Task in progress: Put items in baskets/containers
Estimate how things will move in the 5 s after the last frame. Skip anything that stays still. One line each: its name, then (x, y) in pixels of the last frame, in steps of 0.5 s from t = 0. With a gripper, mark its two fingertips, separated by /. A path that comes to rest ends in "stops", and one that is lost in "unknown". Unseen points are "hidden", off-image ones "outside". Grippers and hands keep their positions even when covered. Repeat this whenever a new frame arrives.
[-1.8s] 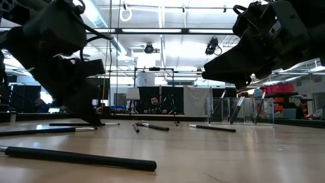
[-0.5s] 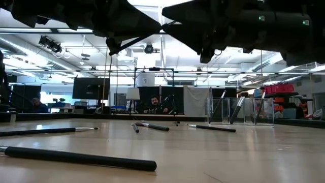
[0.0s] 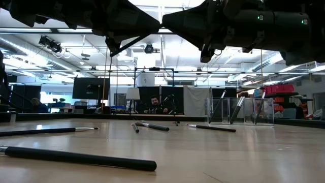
thin black makeup brush: (142, 38) (215, 53) (260, 68) (260, 82) (261, 97) (260, 106) stops
small-tipped black makeup brush: (211, 128) (211, 128) (211, 128) (211, 128) (211, 128) (211, 128) (211, 128) (211, 128) (211, 128) (212, 128) (205, 47)
robot's left gripper: (159, 30)/(160, 27) (154, 62)/(158, 53) (156, 78)/(162, 70) (157, 77)/(163, 69) (157, 77)/(163, 69) (157, 77)/(163, 69) (157, 77)/(163, 69) (157, 77)/(163, 69) (157, 77)/(163, 69) (157, 77)/(163, 68) (160, 69)/(165, 60)
robot's right gripper: (165, 20)/(165, 21) (232, 36)/(233, 36) (263, 65)/(263, 65) (258, 86)/(258, 86) (256, 88)/(261, 89) (245, 64)/(251, 66) (230, 46)/(228, 54) (217, 102)/(218, 104) (204, 131)/(208, 129) (213, 139)/(213, 139) (202, 57)/(202, 57)

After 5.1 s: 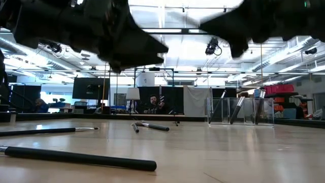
small-tipped black makeup brush: (203, 27) (201, 2) (202, 7) (206, 32) (209, 54) (210, 75) (212, 94) (214, 102) (217, 107) stops
robot's left gripper: (164, 60)/(168, 50) outside outside (192, 6)/(193, 5) (211, 41)/(212, 41) (216, 72)/(217, 72) (214, 84)/(215, 84) (215, 90)/(218, 90) (209, 78)/(213, 78) (177, 77)/(179, 78) (142, 91)/(144, 91)
robot's right gripper: (201, 26)/(201, 26) outside outside (223, 41)/(222, 46) (271, 81)/(269, 84) (268, 90)/(266, 91) (267, 90)/(266, 92) (265, 89)/(264, 90) (261, 86)/(260, 87) (249, 97)/(249, 98) (217, 81)/(218, 84)

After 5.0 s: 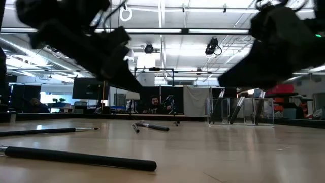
large fluffy makeup brush: (152, 126) (152, 126) (151, 126) (177, 111) (176, 62) (173, 40) (175, 42) (182, 54) (188, 66) (189, 66) (202, 39)
black makeup brush: (135, 128) (135, 128) (134, 130) (94, 144) (62, 157) (53, 160) (55, 157) (53, 159) stops
black brush with white lettering: (69, 158) (69, 158) (69, 158) (69, 158) (59, 167) (56, 171) (57, 169) stops
robot's left gripper: (142, 91)/(144, 91) (118, 93)/(120, 92) (121, 96)/(123, 95) (125, 88)/(127, 87) (142, 68)/(143, 65) (178, 44)/(182, 33) (181, 41)/(182, 40) (183, 79)/(184, 78) (198, 64)/(198, 62) (196, 67)/(197, 65) (202, 54)/(206, 45)
robot's right gripper: (217, 81)/(218, 84) (160, 101)/(168, 103) (170, 138)/(173, 137) (200, 126)/(201, 126) (189, 58)/(189, 59) (187, 48)/(187, 49) (188, 57)/(188, 59) (207, 50)/(207, 59) (206, 87)/(204, 92) (184, 93)/(184, 93) (195, 61)/(195, 62)

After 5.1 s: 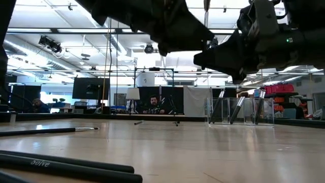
large fluffy makeup brush: (205, 33) (203, 37) (201, 40) (201, 39) (203, 37) (218, 53) (233, 68) (241, 82) (239, 91) (240, 91) (242, 99)
robot's left gripper: (208, 46)/(213, 35) (212, 36)/(213, 35) (204, 51)/(205, 50) (205, 50)/(206, 48) (206, 49)/(208, 47) (202, 63)/(209, 56) (211, 89)/(220, 85) (212, 86)/(222, 81) stops
robot's right gripper: (195, 60)/(195, 60) (195, 59)/(195, 62) (220, 44)/(217, 56) (203, 19)/(202, 29) (199, 29)/(199, 30) (240, 44)/(241, 44) (248, 64)/(248, 64) (238, 74)/(239, 74) (236, 86)/(238, 87) (234, 81)/(241, 85) (236, 86)/(245, 91)

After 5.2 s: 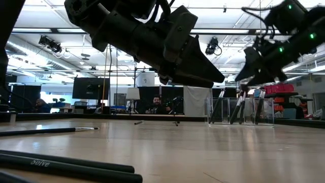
slim black and silver brush: (47, 131) (47, 131) (47, 131) (47, 131) (47, 131) (64, 118) (93, 96) (143, 34) (158, 7) (178, 21) (212, 47)
robot's left gripper: (213, 85)/(223, 79) (195, 82)/(204, 78) (97, 71)/(94, 70) (32, 89)/(18, 90) (44, 136)/(40, 141) (53, 139)/(53, 140) (95, 99)/(95, 99) (159, 15)/(159, 13) (162, 6)/(162, 4) (162, 9)/(162, 5) (161, 44)/(165, 32)
robot's right gripper: (235, 80)/(245, 85) (226, 41)/(230, 49) (226, 48)/(224, 59) (213, 59)/(213, 69) (210, 56)/(210, 66) (209, 55)/(210, 66) (216, 56)/(212, 69) (186, 35)/(183, 52) outside/(176, 4) outside/(179, 2) (232, 37)/(232, 38)

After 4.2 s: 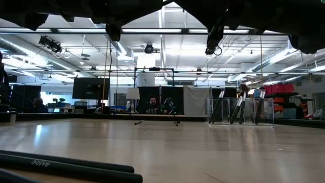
slim black and silver brush: (158, 6) (192, 32) (225, 58) (236, 77) (232, 89) (229, 100) (229, 107) stops
robot's left gripper: (162, 5)/(162, 3) (162, 22)/(163, 13) (162, 46)/(166, 34) (162, 46)/(166, 35) (162, 47)/(166, 36) (161, 50)/(165, 40) (161, 51)/(165, 40) (160, 53)/(164, 43) (148, 68)/(156, 66) (133, 110)/(146, 108) (131, 128)/(137, 129)
robot's right gripper: outside (200, 14)/(200, 14) (240, 53)/(241, 53) (234, 75)/(234, 76) (229, 85)/(230, 85) (229, 92)/(231, 93) (227, 82)/(235, 84) (221, 53)/(223, 60) (212, 57)/(210, 65) (194, 54)/(193, 63) (193, 55)/(192, 63)

